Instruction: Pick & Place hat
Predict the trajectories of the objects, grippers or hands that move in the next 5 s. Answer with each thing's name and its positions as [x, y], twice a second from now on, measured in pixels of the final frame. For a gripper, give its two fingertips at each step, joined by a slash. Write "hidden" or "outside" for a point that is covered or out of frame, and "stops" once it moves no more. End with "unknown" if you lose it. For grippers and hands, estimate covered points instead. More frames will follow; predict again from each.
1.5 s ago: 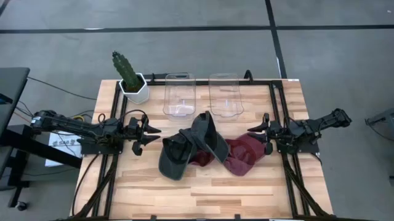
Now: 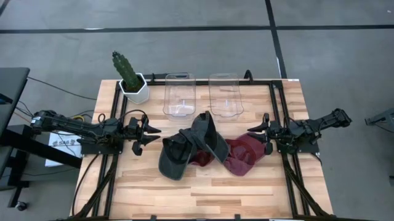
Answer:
robot's left gripper: [161, 132]/[160, 136] [161, 132]/[160, 136] [161, 131]/[160, 136] [160, 130]/[159, 135] [160, 129]/[159, 134] [167, 136]/[166, 140] [176, 139]/[176, 144] [178, 141]/[177, 145] [178, 138]/[178, 142] stops
robot's right gripper: [247, 134]/[247, 131] [247, 134]/[247, 131] [247, 133]/[247, 129] [256, 124]/[255, 120] [249, 130]/[248, 127] [246, 135]/[246, 132] [246, 131]/[246, 128] [241, 129]/[241, 126] [240, 135]/[241, 132] stops

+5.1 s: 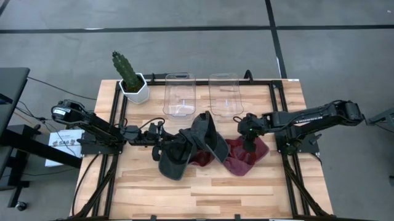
maroon baseball cap: [245, 155] [244, 156] [242, 157] [241, 158] [242, 152] [244, 146] [244, 139] [243, 129] [242, 115] [243, 107] [244, 104]
dark gray baseball cap: [208, 136] [208, 136] [208, 136] [208, 136] [208, 133] [208, 131] [207, 129] [205, 125] [205, 120] [205, 116] [206, 114]
robot's right gripper: [239, 137]/[240, 134] [239, 138]/[240, 132] [241, 141]/[241, 135] [241, 141]/[241, 141] [241, 139]/[241, 139] [246, 129]/[246, 129] [246, 126]/[246, 126] [252, 117]/[252, 117] [257, 106]/[257, 106] [260, 101]/[260, 101] [262, 97]/[262, 97]

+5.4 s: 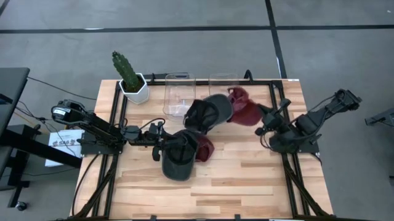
maroon baseball cap: [244, 107] [236, 147] [238, 142] [242, 100] [242, 84] [239, 86] [239, 98] [242, 128] [244, 146] stops
dark gray baseball cap: [207, 113] [206, 136] [217, 138] [223, 140] stops
robot's right gripper: [257, 105]/[257, 105] [256, 137]/[256, 137] [264, 129]/[264, 129] [263, 92]/[263, 92] [237, 94]/[237, 94] [258, 67]/[258, 67] [268, 78]/[268, 78] [247, 102]/[247, 102] [236, 106]/[236, 101] [250, 112]/[254, 109] [259, 123]/[263, 120]

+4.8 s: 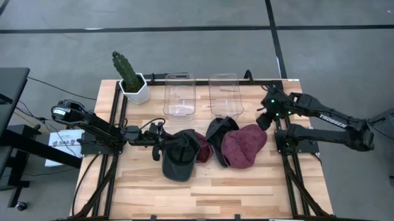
maroon baseball cap: [244, 146] [243, 148] [241, 149] [239, 151] [235, 153] [231, 156] [223, 159] [217, 160] [214, 161] [212, 165] [212, 165]
dark gray baseball cap: [225, 142] [224, 142] [224, 143] [223, 143] [223, 144] [222, 144] [219, 145] [217, 146] stops
dark gray baseball cap: [180, 155] [180, 155] [180, 155] [180, 155] [180, 155] [180, 155] [179, 155] [177, 155] [174, 156] stops
robot's right gripper: [258, 120]/[262, 117] [260, 127]/[264, 124] [260, 131]/[266, 126] [256, 141]/[261, 137] [251, 148]/[255, 144] [249, 150]/[253, 144] [245, 160]/[246, 155] [235, 158]/[238, 153] [238, 163]/[238, 163] [242, 169]/[242, 168] [242, 164]/[242, 162]

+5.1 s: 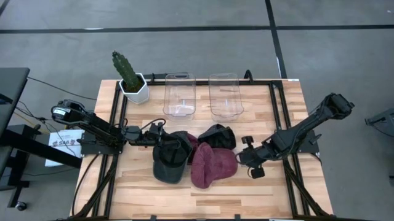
maroon baseball cap: [212, 165] [212, 165] [212, 165] [212, 165] [209, 165] [207, 166] [206, 164] [219, 120] [213, 110] [244, 95] [303, 60]
robot's left gripper: [178, 139]/[178, 143] [178, 139]/[178, 143] [178, 139]/[178, 143] [178, 139]/[178, 143] [178, 139]/[178, 143] [178, 139]/[178, 143] [178, 139]/[178, 143] [178, 136]/[178, 140] [179, 119]/[180, 123] [184, 110]/[185, 114] [187, 116]/[187, 120]
robot's right gripper: [241, 161]/[240, 158] [239, 156]/[238, 154] [239, 160]/[236, 154] [238, 162]/[234, 154] [231, 164]/[228, 157] [223, 155]/[222, 152] [224, 152]/[224, 152] [246, 120]/[246, 120] [242, 110]/[242, 110] [281, 79]/[281, 79] [308, 68]/[308, 68]

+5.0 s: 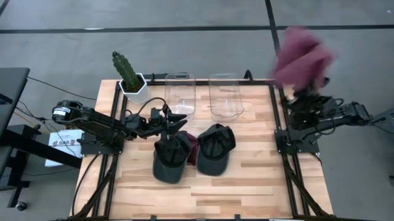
maroon baseball cap: [303, 60] [324, 23] [273, 41] [243, 74] [230, 93] [230, 96] [222, 97] [215, 96] [214, 94] [216, 96] [217, 89]
robot's left gripper: [187, 116]/[187, 120] [188, 117]/[188, 121] [184, 115]/[184, 120] [198, 115]/[198, 122] [195, 88]/[198, 94] [211, 83]/[215, 89] [204, 66]/[210, 71] [199, 55]/[205, 60] [201, 55]/[207, 60] [215, 68]/[219, 73] [203, 63]/[208, 67]
robot's right gripper: [308, 68]/[308, 68] [326, 50]/[326, 50] [288, 58]/[288, 58] [254, 80]/[254, 80] [250, 91]/[250, 91] [250, 92]/[250, 92] [237, 102]/[237, 102] [226, 108]/[226, 108] [228, 99]/[228, 99] [227, 99]/[227, 99] [234, 91]/[234, 91]

